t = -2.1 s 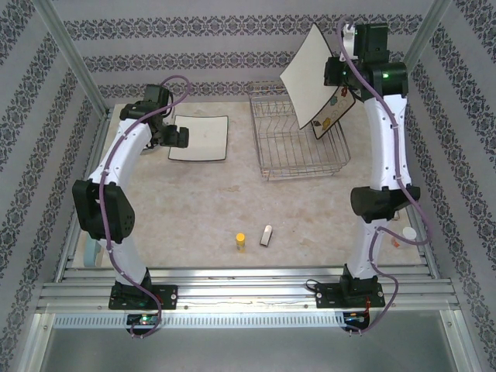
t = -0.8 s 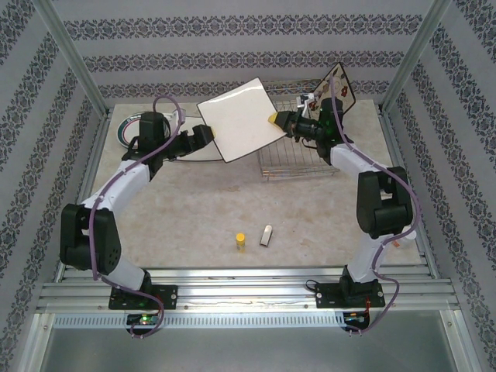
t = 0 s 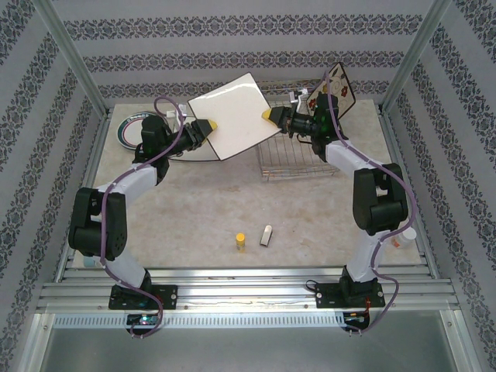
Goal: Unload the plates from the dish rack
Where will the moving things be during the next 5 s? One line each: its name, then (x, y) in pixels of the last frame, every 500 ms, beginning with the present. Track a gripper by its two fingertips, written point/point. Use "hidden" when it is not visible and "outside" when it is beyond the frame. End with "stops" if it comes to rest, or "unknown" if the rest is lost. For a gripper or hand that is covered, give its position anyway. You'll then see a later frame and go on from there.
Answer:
white square plate: (234, 116) (234, 115) (214, 115) (194, 115) (189, 123) (190, 128) (191, 130) (193, 132) (196, 134) (198, 136) (199, 139)
robot's left gripper: (213, 129)/(216, 125) (215, 129)/(215, 129) (212, 130)/(212, 130) (184, 132)/(184, 131) (179, 137)/(179, 136) (187, 147)/(187, 146) (192, 147)/(192, 146) (192, 149)/(192, 148) (194, 152)/(194, 151) (197, 153)/(197, 152) (196, 157)/(197, 152)
robot's right gripper: (264, 114)/(264, 116) (262, 114)/(263, 115) (272, 96)/(275, 110) (294, 102)/(313, 113) (309, 130)/(339, 132) (310, 136)/(340, 138) (310, 137)/(340, 138) stops

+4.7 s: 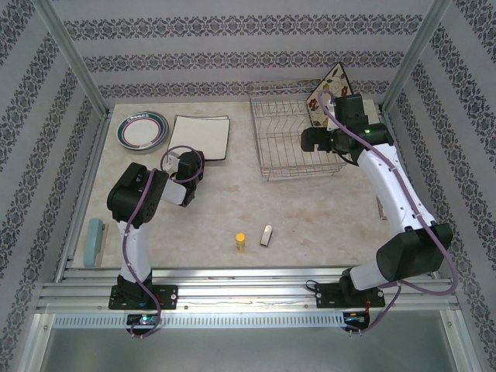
floral square plate: (329, 101) (329, 101) (329, 101) (329, 101) (329, 101) (329, 101) (329, 101) (329, 100) (328, 99) (329, 97) (337, 89)
robot's left gripper: (197, 155)/(198, 153) (195, 159)/(197, 151) (195, 160)/(200, 148) (196, 161)/(206, 145) (197, 166)/(211, 150) (186, 121)/(214, 118) (185, 139)/(213, 143) (186, 142)/(213, 146) (187, 142)/(214, 146) (179, 144)/(207, 147) (176, 143)/(204, 145)
robot's right gripper: (308, 141)/(337, 142) (307, 140)/(336, 141) (305, 142)/(334, 143) (305, 139)/(333, 140) (311, 136)/(338, 140) (333, 103)/(361, 107) (337, 90)/(362, 93) (337, 91)/(348, 93) (341, 91)/(342, 91) (339, 91)/(341, 91) (351, 80)/(353, 80)

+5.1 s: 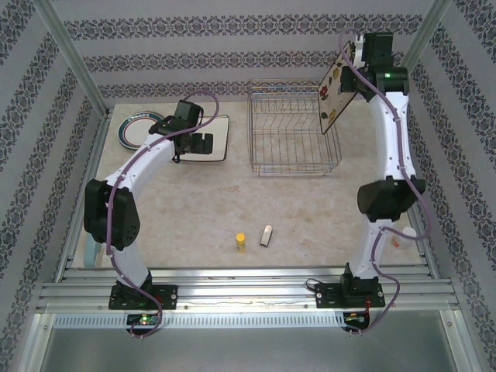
floral square plate: (338, 88) (282, 122) (267, 119) (260, 125) (254, 124) (253, 124) (252, 123) (250, 122) (246, 126) (229, 130) (202, 125)
robot's left gripper: (177, 143)/(205, 145) (178, 141)/(206, 144) (186, 137)/(214, 138) (223, 136)/(236, 127) (231, 132)/(236, 127) (225, 132)/(229, 128) (226, 132)/(229, 128) (226, 131)/(227, 130) (226, 133)/(226, 132) (211, 140)/(211, 139) (189, 134)/(189, 133)
robot's right gripper: (351, 78)/(353, 78) (308, 115)/(309, 116) (295, 118)/(296, 119) (287, 123)/(287, 124) (281, 120)/(281, 121) (280, 119)/(280, 120) (279, 118)/(280, 119) (277, 117)/(277, 118) (281, 107)/(283, 118) (305, 100)/(318, 113) (310, 135)/(338, 137)

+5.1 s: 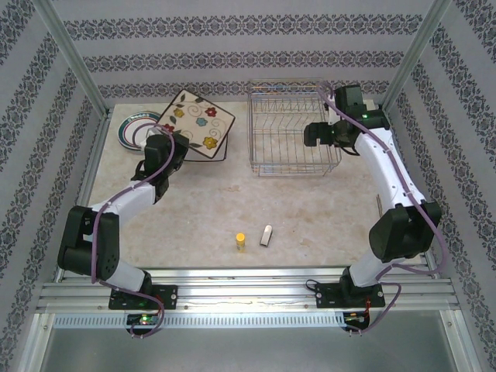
floral square plate: (196, 124) (192, 129) (195, 134) (196, 135) stops
robot's left gripper: (184, 138)/(185, 137) (185, 144)/(185, 144) (189, 150)/(189, 149) (193, 148)/(193, 147) (192, 150)/(193, 147) (192, 156)/(195, 144) (194, 162)/(200, 148) (199, 158)/(206, 145) (184, 148)/(202, 132) (138, 159)/(168, 154) (133, 192)/(160, 187)
robot's right gripper: (311, 138)/(340, 139) (314, 142)/(344, 142) (314, 145)/(343, 143) (313, 146)/(342, 145) (312, 147)/(341, 145) (311, 151)/(339, 149) (309, 152)/(337, 150) (308, 150)/(335, 149) (323, 148)/(352, 149) (325, 178)/(354, 177) (323, 189)/(350, 190)

